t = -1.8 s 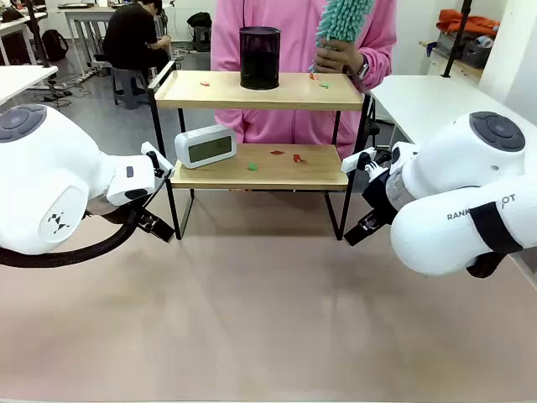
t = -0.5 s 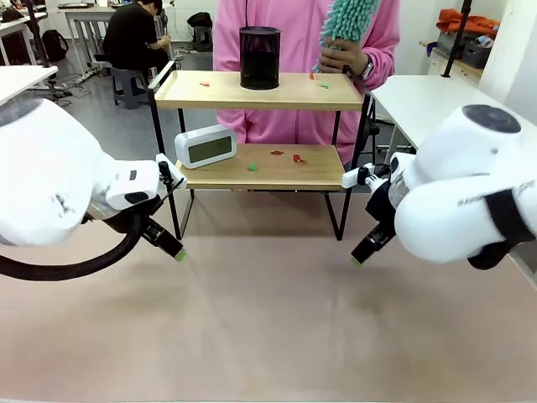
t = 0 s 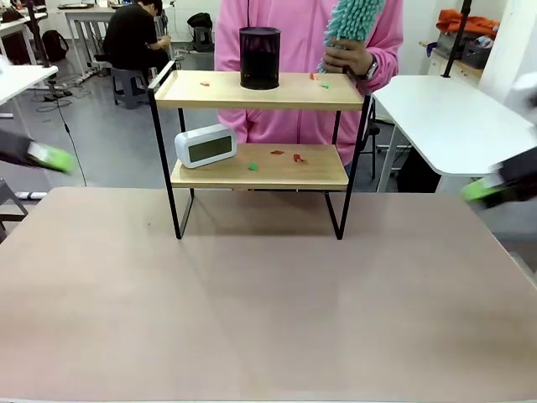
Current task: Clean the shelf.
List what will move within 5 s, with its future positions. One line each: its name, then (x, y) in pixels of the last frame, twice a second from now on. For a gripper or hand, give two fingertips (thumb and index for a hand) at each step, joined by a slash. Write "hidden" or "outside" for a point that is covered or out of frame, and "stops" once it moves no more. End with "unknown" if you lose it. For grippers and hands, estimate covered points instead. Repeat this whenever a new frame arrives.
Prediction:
teal microfiber duster: (356, 10) (366, 11) (404, 53) (431, 100) (436, 113) stops
hand on the right: (347, 36)/(331, 41) (356, 42)/(340, 47) (382, 73)/(360, 80) (401, 100)/(371, 113) (405, 105)/(372, 122) (406, 105)/(372, 122) (406, 105)/(372, 123) (407, 102)/(372, 122) (408, 97)/(372, 120) (408, 88)/(372, 121) (410, 86)/(384, 133)
robot's left gripper: (63, 163)/(64, 167) outside outside outside stops
robot's right gripper: (489, 207)/(475, 193) outside outside outside outside (518, 145)/(522, 88) (470, 146)/(467, 95) (465, 139)/(467, 87) (456, 123)/(457, 107) (461, 117)/(461, 112) (460, 119)/(461, 113)

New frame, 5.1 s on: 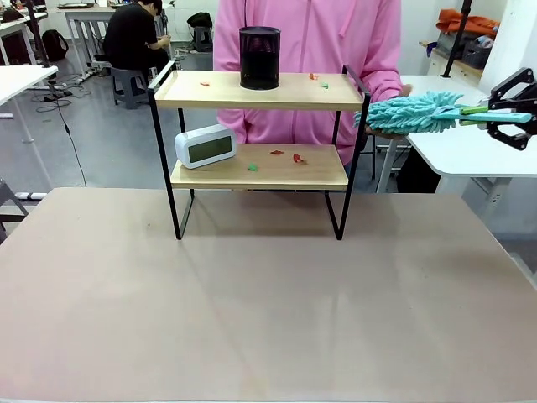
teal microfiber duster: (438, 114) (493, 125) (520, 170) (527, 173) (527, 172) (527, 172) (527, 172) (527, 172) (523, 103) (515, 51) (499, 46)
black mesh pen holder: (259, 58) (259, 58) (259, 58) (259, 58) (259, 58) (262, 42) (265, 24) (262, 15) (255, 16) (258, 18) (277, 18)
hand on the left: outside outside outside outside (245, 124)/(250, 135) (268, 72)/(254, 75) (277, 21)/(265, 23) (266, 6)/(269, 14) (258, 7)/(262, 16) (261, 8)/(265, 17) (280, 7)/(286, 16)
hand on the right: (410, 86)/(388, 136) (369, 180)/(361, 192) outside outside outside outside outside outside outside outside outside
robot's right gripper: (460, 121)/(461, 114) outside outside outside outside outside outside outside outside outside outside

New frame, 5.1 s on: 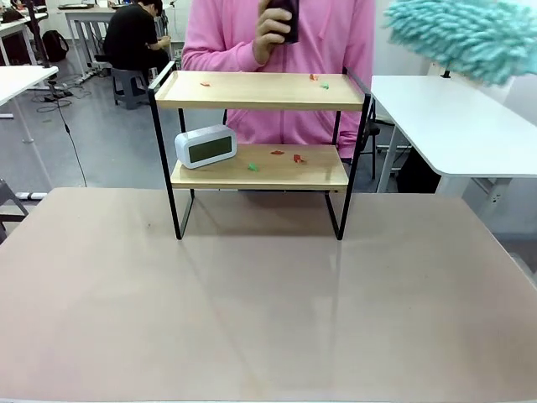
teal microfiber duster: (495, 45) (422, 50) (399, 54) (377, 64) (343, 72) (304, 76) (279, 84) (273, 97) (291, 100) (339, 70) (459, 29)
black mesh pen holder: (282, 18) (302, 11) (309, 10) (308, 11) (306, 12) (305, 14) (305, 15) (305, 16) (306, 17) hidden (308, 18)
orange paper scrap: (205, 84) (205, 84) (205, 84) (205, 84) (205, 84) (205, 84) (205, 84) hidden (227, 284) stops
orange paper scrap: (313, 76) (313, 76) (313, 76) (313, 76) (288, 77) (248, 77) (217, 103) (203, 168) (202, 258) (205, 301) (205, 301)
green paper scrap: (325, 85) (325, 85) (325, 85) (325, 85) hidden hidden hidden (240, 239) (238, 236) stops
hand on the left: (284, 7)/(291, 16) (303, 3)/(310, 8) (309, 3)/(316, 7) (308, 3)/(315, 8) (307, 3)/(313, 9) (306, 4)/(312, 11) (306, 5)/(312, 13) (307, 6)/(312, 14) (307, 6)/(312, 16) outside (309, 8)/(315, 17)
robot's right gripper: outside (441, 73)/(435, 71) (423, 87)/(417, 86) (398, 96)/(392, 95) (372, 103)/(366, 102) (329, 101)/(323, 101) (299, 107)/(294, 107) (313, 113)/(309, 113) (372, 117)/(373, 115) (401, 106)/(403, 102) outside

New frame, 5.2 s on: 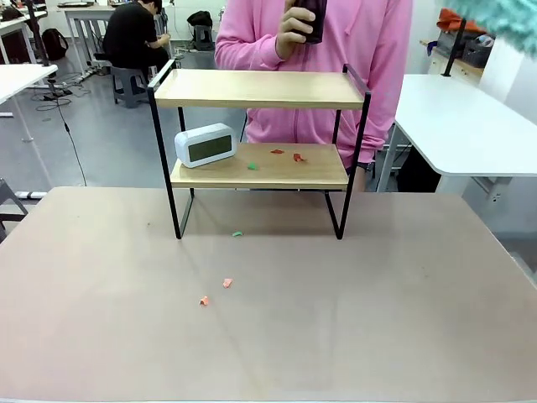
teal microfiber duster: (524, 15) (514, 160) (515, 157) (515, 155) (515, 155) (515, 155) (514, 155) (508, 152) (437, 194) (421, 184) (387, 178)
black mesh pen holder: (308, 18) (309, 19) (292, 20) (271, 52) (267, 60) stops
white digital clock: (206, 146) (206, 146) (206, 146) (206, 146) (217, 133) (232, 116) (248, 89) (271, 15) stops
hand on the left: (309, 8)/(315, 17) (310, 8)/(315, 19) (303, 15)/(293, 17) (294, 51)/(248, 15) (280, 71)/(233, 41) (265, 86)/(228, 74) (259, 86)/(229, 88) (289, 29)/(254, 30) (290, 27)/(256, 31) (290, 27)/(259, 29) (287, 22)/(268, 22)
robot's right gripper: outside outside outside outside outside outside outside outside (478, 227)/(477, 224) (471, 225)/(469, 222) (415, 214)/(412, 212)

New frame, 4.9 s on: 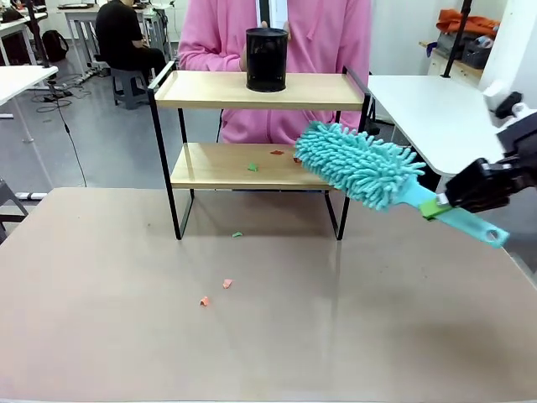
teal microfiber duster: (391, 179) (373, 176) (356, 174) (333, 171) (305, 169) (285, 184) (280, 213) (347, 194) (453, 136) (525, 79) (530, 126)
white digital clock: (272, 13) (284, 13) (296, 12) (303, 12) stops
green paper scrap: (253, 167) (253, 167) (253, 167) (253, 167) (252, 167) (246, 199) (235, 264) stops
red paper scrap: (277, 152) (277, 152) (277, 152) (274, 152) (260, 155) (224, 197) (184, 274) stops
red paper scrap: (299, 159) (299, 159) (299, 159) (291, 158) (265, 159) (235, 198) (221, 271) (225, 275) stops
hand on the left: (287, 23)/(263, 23) (290, 20)/(284, 21) (292, 18)/(305, 19) (294, 16)/(317, 18) stops
robot's right gripper: (426, 215)/(423, 213) (378, 198)/(374, 196) (363, 202)/(358, 200) (351, 203)/(346, 202) (321, 201)/(317, 200) (314, 210)/(310, 210) (330, 238)/(328, 238) (382, 231)/(382, 229) outside outside outside

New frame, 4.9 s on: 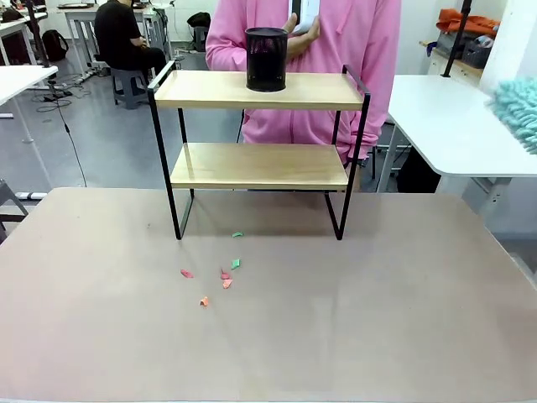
teal microfiber duster: (530, 126) (529, 124) (529, 124) (529, 124) (527, 91) (486, 143) (447, 191) (410, 236) (388, 260) (389, 255) (390, 251)
white digital clock: (304, 11) (303, 10) (266, 60) (229, 109) (206, 143) stops
hand on the left: (294, 13)/(318, 16) (294, 13)/(316, 15) (266, 54)/(267, 58) (238, 94)/(218, 100) (218, 125)/(196, 118) (237, 120)/(209, 116) outside outside outside outside outside
robot's left gripper: outside outside outside outside outside outside/(24, 153) (19, 173)/(70, 189) (102, 179)/(133, 195) (173, 208)/(200, 229) (216, 274)/(243, 289) (230, 304)/(250, 313)
robot's right gripper: outside outside outside outside outside outside outside (535, 232)/outside (499, 260)/(507, 258) (498, 247)/(505, 245) (496, 246)/(502, 244)

